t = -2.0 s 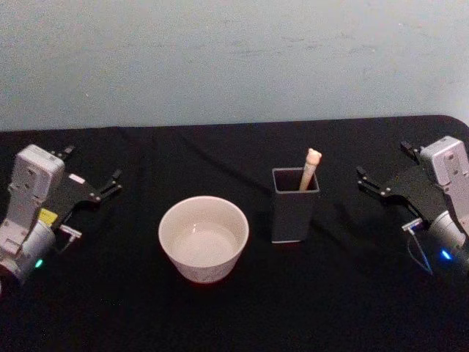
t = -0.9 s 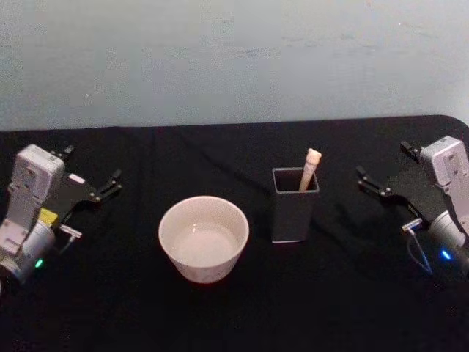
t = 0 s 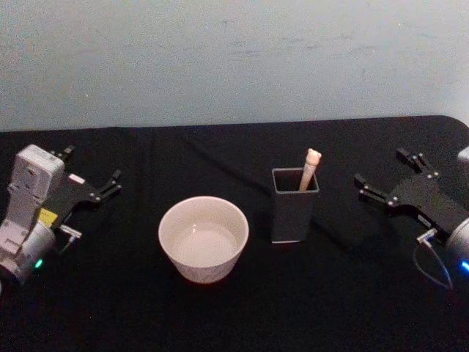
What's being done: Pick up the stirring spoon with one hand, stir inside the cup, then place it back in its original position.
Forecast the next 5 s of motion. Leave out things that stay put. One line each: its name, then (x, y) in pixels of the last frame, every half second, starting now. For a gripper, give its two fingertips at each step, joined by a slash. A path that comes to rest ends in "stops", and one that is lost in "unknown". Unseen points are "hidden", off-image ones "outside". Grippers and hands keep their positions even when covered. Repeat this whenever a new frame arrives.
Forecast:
metal spoon with cream bear handle: (302, 191) (302, 191) (302, 191) (302, 191) (302, 191) (302, 190) (304, 190) (305, 189) (306, 183) (308, 176) (310, 157)
robot's right gripper: (360, 178)/(400, 153) (332, 190)/(368, 163) (310, 177)/(345, 153) (299, 165)/(333, 143) (295, 164)/(327, 144) (294, 165)/(326, 145) (297, 162)/(322, 147) (306, 157)/(315, 152) (308, 157)/(315, 153) (310, 152)/(317, 147) (320, 121)/(327, 117)

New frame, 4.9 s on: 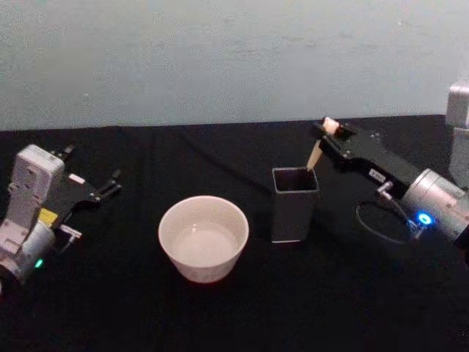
metal spoon with cream bear handle: (310, 164) (311, 128) (282, 125) (254, 163) (226, 201) (209, 219) (200, 207) (214, 194) (212, 204) (203, 219) (206, 218)
robot's right gripper: (317, 131)/(324, 127) (325, 88)/(333, 84) (294, 84)/(301, 80) (246, 125)/(253, 119) (218, 168)/(224, 160) (199, 188)/(204, 179) (189, 176)/(195, 168) (205, 157)/(211, 150) (215, 177)/(221, 168) (195, 198)/(201, 189) (181, 186)/(186, 178)

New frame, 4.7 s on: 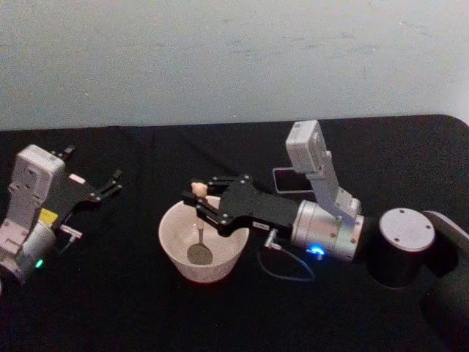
metal spoon with cream bear handle: (200, 225) (210, 213) (219, 200) (216, 217) (198, 225) (193, 218) (211, 213) (216, 214) (195, 228) (198, 202) (218, 202)
robot's right gripper: (188, 195)/(194, 186) (185, 173)/(191, 165) (207, 169)/(214, 161) (207, 196)/(213, 187) (184, 203)/(190, 193) (176, 183)/(182, 175) (201, 165)/(208, 158) (206, 192)/(212, 183) (181, 201)/(186, 192) (185, 174)/(191, 166) (208, 172)/(214, 164)

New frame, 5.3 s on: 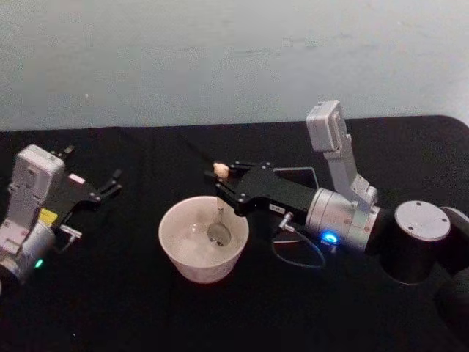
metal spoon with cream bear handle: (220, 206) (229, 208) (230, 188) (249, 162) (269, 142) (290, 132) (306, 135) (308, 150) (304, 171) (302, 184) (302, 189)
robot's right gripper: (210, 175)/(216, 168) (218, 176)/(224, 168) (224, 154)/(230, 147) (247, 118)/(254, 113) (272, 104)/(279, 100) (298, 90)/(305, 86) (314, 93)/(321, 90) (314, 110)/(321, 107) (306, 136)/(313, 133) (303, 151)/(310, 148) (302, 157)/(309, 154)

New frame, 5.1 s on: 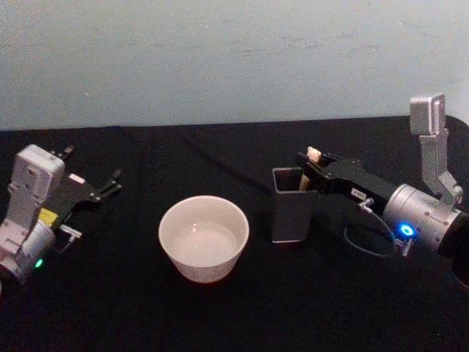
robot's right gripper: (302, 158)/(309, 155) (302, 158)/(309, 155) (297, 159)/(312, 152) (290, 162)/(319, 149) (291, 157)/(323, 143) (322, 106)/(361, 95) (341, 154)/(384, 146) (339, 172)/(380, 164) stops

